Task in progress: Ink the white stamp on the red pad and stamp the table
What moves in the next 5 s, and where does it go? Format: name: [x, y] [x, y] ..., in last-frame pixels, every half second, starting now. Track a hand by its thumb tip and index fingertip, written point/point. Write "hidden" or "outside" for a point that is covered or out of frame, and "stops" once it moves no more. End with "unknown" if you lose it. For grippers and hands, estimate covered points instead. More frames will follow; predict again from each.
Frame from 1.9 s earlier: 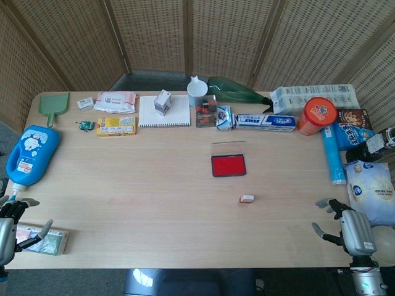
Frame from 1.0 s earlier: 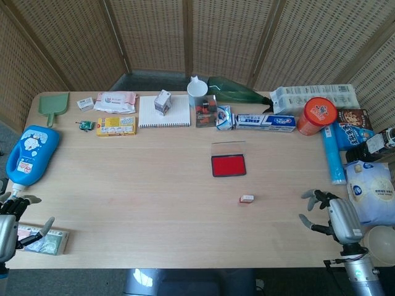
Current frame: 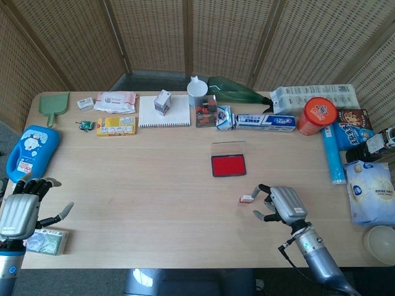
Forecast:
small white stamp with red base: [246, 199] [246, 199] [246, 199] [246, 199] [246, 199] [247, 199] [247, 199] [246, 195] [234, 181] [226, 169] [225, 166]
left robot hand: [72, 203]/[60, 184] [75, 202]/[64, 183] [76, 201]/[65, 183] [73, 201]/[63, 183] [71, 201]/[60, 184] [70, 202]/[59, 184] [70, 202]/[59, 184] [70, 202]/[59, 184] [68, 202]/[56, 185] [64, 204]/[53, 187] [63, 204]/[51, 188]
right robot hand: [254, 212]/[253, 197] [250, 206]/[249, 194] [251, 204]/[249, 194] [248, 203]/[247, 194] [246, 201]/[246, 194] [247, 201]/[247, 195] [247, 201]/[247, 195] [247, 197]/[247, 192] [234, 183]/[234, 178] [225, 172]/[225, 166] [224, 168]/[224, 163]

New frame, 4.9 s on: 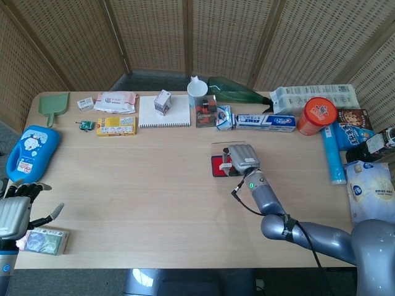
small white stamp with red base: [225, 166] [224, 166] [224, 166] [225, 164] [236, 179] [247, 192] [251, 195] [253, 196] stops
right robot hand: [224, 168]/[224, 163] [223, 169]/[223, 163] [223, 168]/[222, 162] [225, 167]/[224, 161] [237, 182]/[236, 176] [247, 194]/[247, 187] [252, 196]/[251, 190] [254, 198]/[253, 192] [254, 199]/[254, 192] [253, 200]/[254, 192] [249, 193]/[252, 183]

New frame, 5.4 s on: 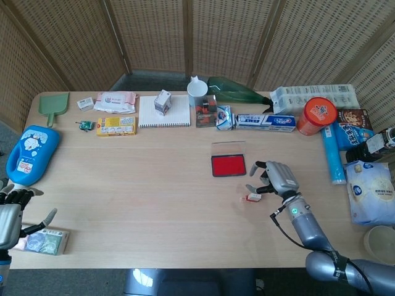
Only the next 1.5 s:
left robot hand: [56, 210]/[43, 194] [44, 219]/[30, 204] [43, 224]/[31, 209] [41, 229]/[29, 213]
right robot hand: [246, 186]/[251, 175] [273, 182]/[283, 180] [299, 197]/[311, 198] [307, 207]/[318, 210]

